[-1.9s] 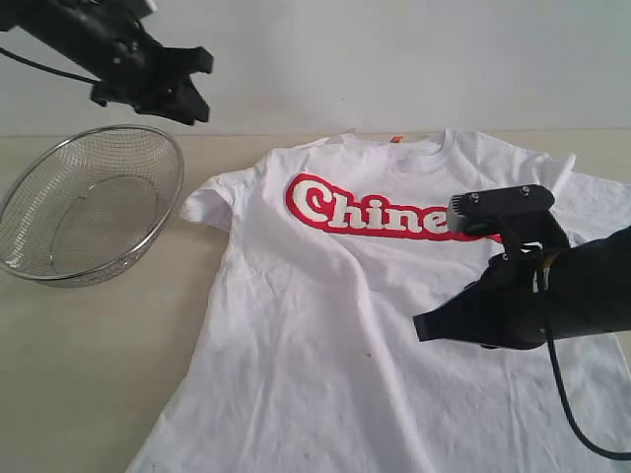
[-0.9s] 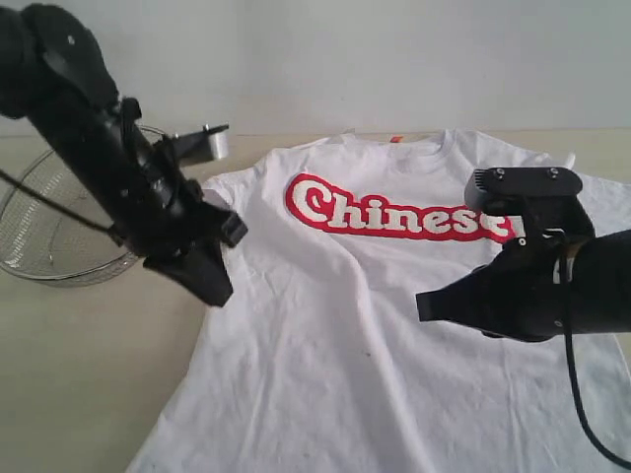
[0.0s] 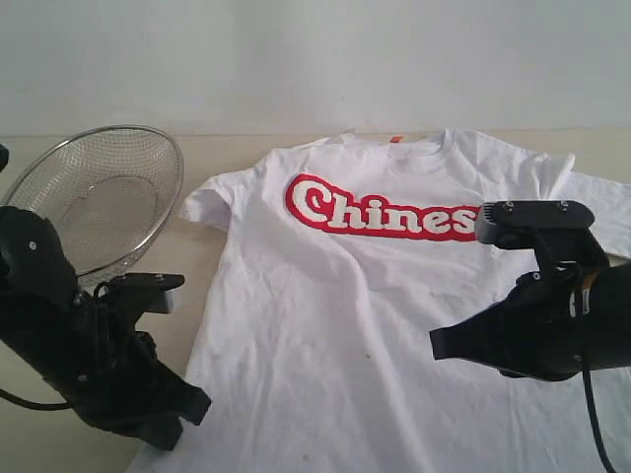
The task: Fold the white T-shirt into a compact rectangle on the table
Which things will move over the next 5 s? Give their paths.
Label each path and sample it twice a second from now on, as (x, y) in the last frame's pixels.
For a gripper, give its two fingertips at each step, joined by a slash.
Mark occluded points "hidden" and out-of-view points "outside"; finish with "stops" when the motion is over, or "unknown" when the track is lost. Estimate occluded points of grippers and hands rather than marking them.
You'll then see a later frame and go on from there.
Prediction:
robot's left gripper: (168, 447)/(172, 448) outside outside outside (214, 467)/(217, 469) (224, 467)/(226, 468) stops
robot's right gripper: (475, 348)/(475, 348) (475, 349)/(476, 349) (475, 349)/(476, 349) (460, 325)/(471, 325) (625, 190)/outside (613, 192)/outside outside (628, 207)/outside (614, 216)/(616, 217) (612, 204)/(612, 205) (574, 172)/(575, 172)

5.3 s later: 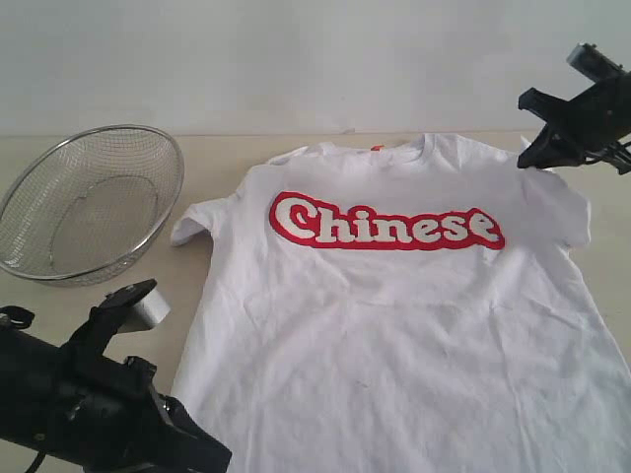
robot's left gripper: (225, 466)/(228, 467) (225, 466)/(228, 467) (225, 466)/(228, 468) (228, 465)/(231, 466) (231, 417)/(234, 418) (158, 391)/(162, 392) (132, 408)/(135, 409) (117, 433)/(121, 434) stops
robot's right gripper: (522, 167)/(522, 168) (488, 170)/(489, 170) (462, 176)/(470, 180) (460, 169)/(482, 180) (395, 150)/(425, 153) (270, 194)/(302, 181) (189, 196)/(224, 175) (172, 222)/(204, 195) (171, 234)/(200, 205) (184, 242)/(204, 220) (192, 216)/(192, 215)

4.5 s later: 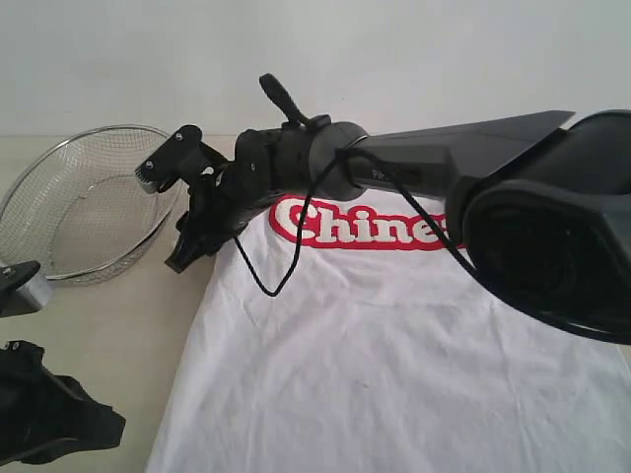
robot's left gripper: (117, 433)/(121, 434) (117, 431)/(121, 431) (118, 429)/(122, 429) (153, 301)/(156, 301) (166, 262)/(169, 261) (103, 207)/(152, 192) (125, 190)/(170, 188) (137, 178)/(177, 193) (175, 181)/(178, 182) (175, 177)/(178, 178) (178, 165)/(181, 166)
robot's right gripper: (184, 242)/(204, 220) (192, 216)/(192, 215) (208, 202)/(208, 202) (205, 177)/(205, 177) (214, 184)/(214, 184) (211, 172)/(211, 172) (210, 172)/(210, 172) (210, 169)/(210, 169) (208, 168)/(209, 168) (184, 178)/(239, 181) (251, 134)/(253, 134)

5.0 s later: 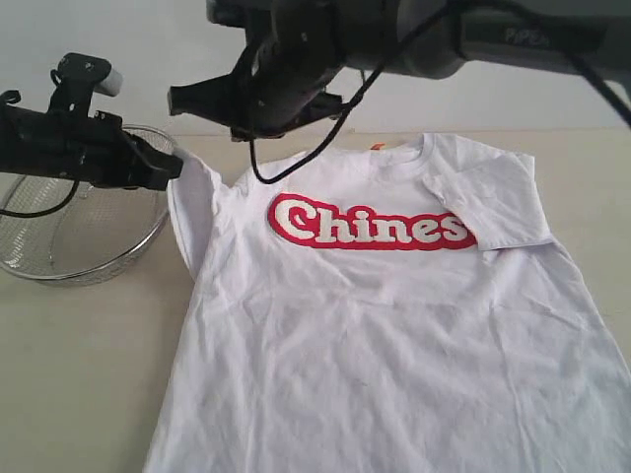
robot's left gripper: (177, 168)/(180, 169) (199, 157)/(202, 158) (230, 164)/(233, 165) (241, 164)/(243, 166) (300, 207)/(303, 209) (213, 99)/(225, 107) (145, 129)/(176, 158) (156, 179)/(182, 209) (161, 189)/(180, 223) (161, 196)/(172, 235) (178, 196)/(189, 234)
robot's right gripper: (240, 133)/(242, 133) (271, 227)/(273, 227) (272, 266)/(273, 266) (341, 207)/(342, 206) (376, 201)/(377, 201) (376, 201)/(377, 201) (373, 203)/(374, 203) (359, 207)/(360, 207) (357, 205)/(358, 205) stops

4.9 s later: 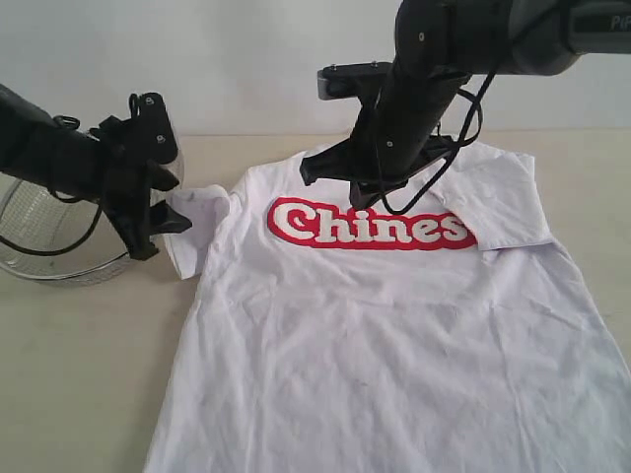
robot's left gripper: (175, 189)/(186, 229) (190, 197)/(192, 201) (213, 130)/(215, 132) (277, 167)/(279, 170) (304, 213)/(306, 216) (288, 171)/(317, 210) (143, 136)/(198, 148) (108, 197)/(166, 203) (107, 204)/(165, 208) stops
robot's right gripper: (354, 205)/(355, 205) (354, 205)/(355, 205) (352, 212)/(353, 212) (372, 289)/(373, 289) (386, 229)/(387, 229) (382, 222)/(383, 222) (370, 182)/(371, 182) (266, 227)/(283, 186) (240, 264)/(253, 222) (242, 270)/(253, 234) (237, 257)/(249, 221)

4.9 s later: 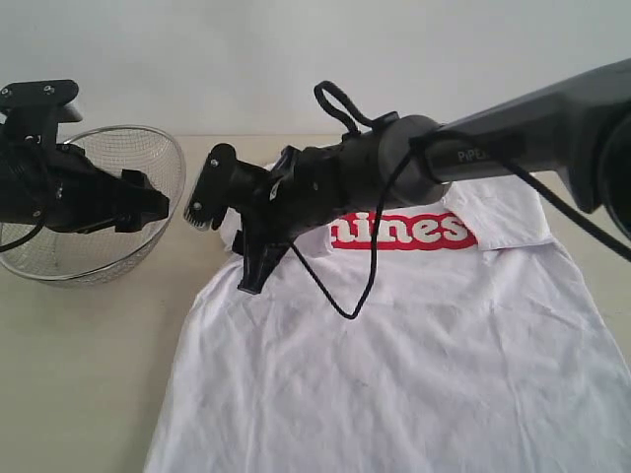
robot's left gripper: (107, 204)/(165, 208) (107, 204)/(165, 208) (107, 204)/(165, 208) (107, 204)/(165, 208) (107, 204)/(165, 208) (107, 204)/(165, 208) (112, 206)/(169, 212) (125, 212)/(180, 218) (222, 197)/(230, 200) (254, 228)/(257, 228) (247, 255)/(250, 256)
robot's right gripper: (236, 253)/(248, 217) (243, 250)/(247, 238) (234, 202)/(234, 202) (226, 154)/(226, 154) (241, 132)/(241, 132) (286, 125)/(286, 125) (315, 138)/(315, 138) (312, 158)/(360, 165) (359, 140)/(359, 140) (395, 192)/(396, 192) (400, 200)/(401, 200)

